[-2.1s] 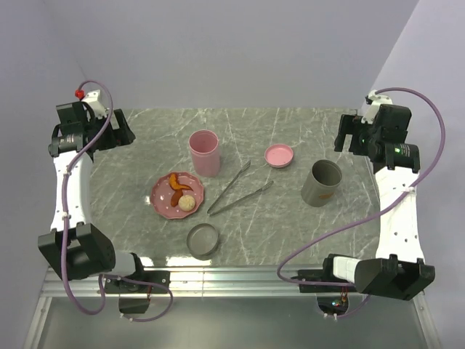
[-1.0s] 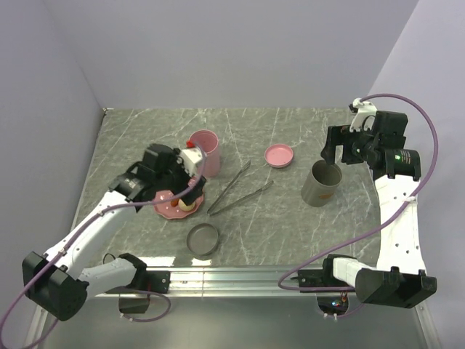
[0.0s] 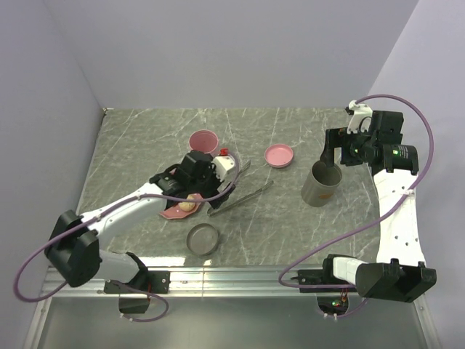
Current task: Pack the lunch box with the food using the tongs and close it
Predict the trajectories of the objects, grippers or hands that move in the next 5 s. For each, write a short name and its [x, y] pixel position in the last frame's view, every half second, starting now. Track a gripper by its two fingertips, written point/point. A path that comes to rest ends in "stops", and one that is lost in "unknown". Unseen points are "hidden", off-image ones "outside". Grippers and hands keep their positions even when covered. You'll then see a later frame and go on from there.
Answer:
metal tongs: [238, 190] [238, 190] [238, 190] [238, 190] [238, 190] [239, 189] [242, 185] [246, 179] [244, 176] [241, 176] [239, 176]
robot's left gripper: [212, 178]/[227, 198] [215, 190]/[228, 210] [216, 196]/[228, 215] [223, 189]/[235, 207] [228, 188]/[240, 205] [228, 190]/[239, 205] [232, 184]/[241, 196] [239, 178]/[247, 189] [233, 172]/[240, 181] [236, 177]/[242, 186] [237, 179]/[242, 188]
robot's right gripper: [321, 158]/[347, 155] [320, 158]/[346, 155] [320, 158]/[346, 155] [320, 158]/[346, 155] [321, 158]/[347, 155] [321, 158]/[347, 155] [319, 158]/[345, 154] [317, 157]/[342, 151] [294, 181]/[312, 157] [266, 203]/[271, 171] [252, 200]/[254, 171]

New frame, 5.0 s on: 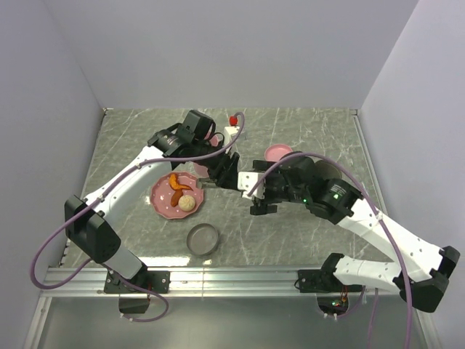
metal tongs: [239, 176] [238, 178] [236, 183] [236, 185] [231, 184] [220, 181] [188, 198] [161, 215] [160, 212] [161, 210] [162, 208]
robot's left gripper: [237, 179]/[242, 189] [238, 182]/[242, 191] [236, 185]/[240, 194] [237, 185]/[240, 196] [236, 191]/[239, 198] [216, 183]/[220, 191] [176, 197]/[183, 210] [153, 210]/[163, 223] [149, 211]/[158, 221] [153, 208]/[162, 218] [154, 206]/[163, 216]
robot's right gripper: [252, 200]/[254, 171] [248, 194]/[248, 172] [248, 189]/[248, 175] [247, 188]/[247, 178] [248, 193]/[248, 169] [259, 196]/[265, 165] [272, 189]/[286, 162] [272, 193]/[286, 166] stops

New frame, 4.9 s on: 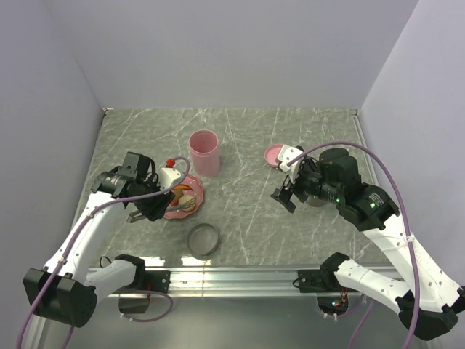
metal tongs: [162, 208] [161, 211] [161, 208] [161, 205] [168, 179] [176, 155] [175, 150] [173, 149] [158, 175] [151, 206] [151, 210]
cream round bun: [187, 203] [187, 203] [187, 200] [187, 197] [201, 166] [204, 145] hidden hidden hidden hidden hidden
robot's left gripper: [154, 206]/[163, 216] [154, 209]/[163, 219] [155, 211]/[162, 219] [156, 206]/[161, 212] [164, 178]/[170, 184] [174, 157]/[180, 160] [171, 153]/[180, 157] [168, 149]/[180, 155] [147, 176]/[160, 183] [140, 212]/[153, 219] [142, 209]/[154, 216]

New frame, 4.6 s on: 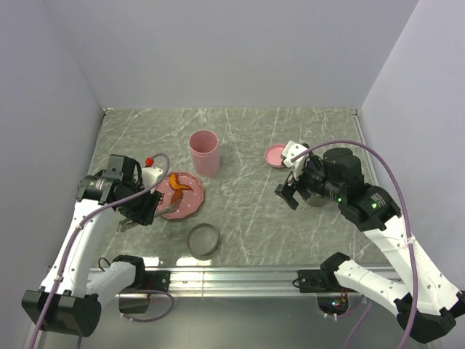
metal tongs: [150, 214] [152, 208] [154, 206] [156, 208] [157, 206] [173, 197] [218, 181] [270, 168] [298, 167] [300, 167] [297, 164]
reddish-brown meat piece: [177, 198] [177, 198] [177, 198] [177, 198] [179, 197] [199, 191] [252, 177] [306, 166] [331, 165] [330, 165] hidden
robot's left gripper: [139, 214]/[152, 221] [143, 207]/[155, 214] [147, 207]/[157, 214] [150, 209]/[159, 215] [150, 208]/[156, 213] [165, 202]/[170, 208] [210, 179]/[214, 186] [269, 170]/[272, 177] [290, 168]/[293, 175] [291, 171]/[295, 178] [293, 163]/[299, 174]
robot's right gripper: [275, 190]/[291, 165] [276, 191]/[291, 165] [276, 190]/[291, 165] [276, 190]/[291, 165] [276, 190]/[291, 165] [277, 181]/[296, 159] [294, 146]/[318, 140] [315, 131]/[338, 134] [335, 113]/[358, 121] [333, 112]/[355, 121] [331, 112]/[353, 120]

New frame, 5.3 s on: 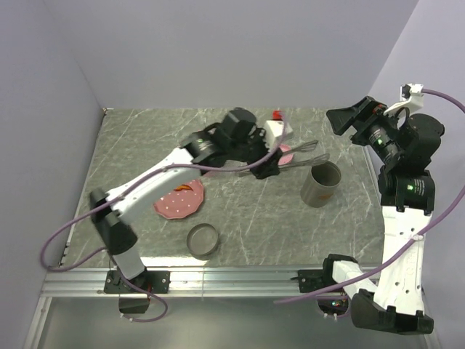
metal tongs: [286, 161] [216, 167] [172, 188] [160, 191] [155, 185] [159, 185] [162, 185] [163, 185] stops
robot's left gripper: [273, 159]/[280, 172] [200, 171]/[208, 182] [159, 188]/[171, 197] [150, 196]/[161, 201] [148, 186]/[160, 190] [151, 187]/[163, 191] [154, 186]/[166, 190] [154, 187]/[166, 191] [158, 189]/[168, 192] [161, 189]/[168, 191] [159, 192]/[165, 195]
robot's right gripper: [330, 110]/[352, 118] [324, 112]/[345, 118] [321, 114]/[342, 120] [319, 115]/[340, 121] stops

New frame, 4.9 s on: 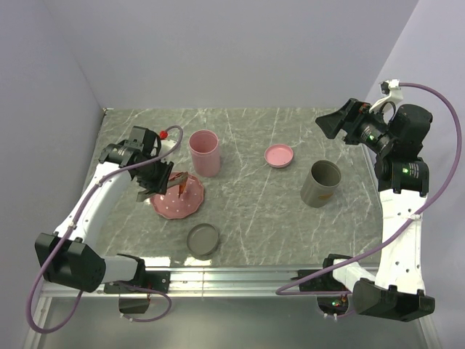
metal tongs: [163, 186] [170, 194] [208, 177] [265, 160] [293, 158] [298, 164] [300, 163] [293, 155] [222, 127] [156, 133] [137, 146]
orange chicken wing: [182, 186] [193, 195] [238, 182] [295, 167] [323, 166] [327, 172] hidden hidden hidden hidden hidden
robot's left gripper: [159, 190]/[166, 192] [161, 195]/[167, 198] [197, 181]/[201, 186] [265, 155]/[268, 159] [288, 159]/[291, 163] [292, 168]/[295, 172] [291, 165]/[298, 173] [288, 158]/[294, 166] [224, 132]/[231, 138] [150, 136]/[159, 138] [132, 152]/[141, 153]
robot's right gripper: [318, 118]/[339, 122] [318, 118]/[339, 122] [318, 118]/[339, 122] [325, 109]/[350, 110] [328, 109]/[353, 110] [328, 110]/[353, 111] [328, 111]/[353, 111] [328, 111]/[353, 111] [326, 114]/[352, 114] [323, 122]/[348, 121] [321, 126]/[346, 125]

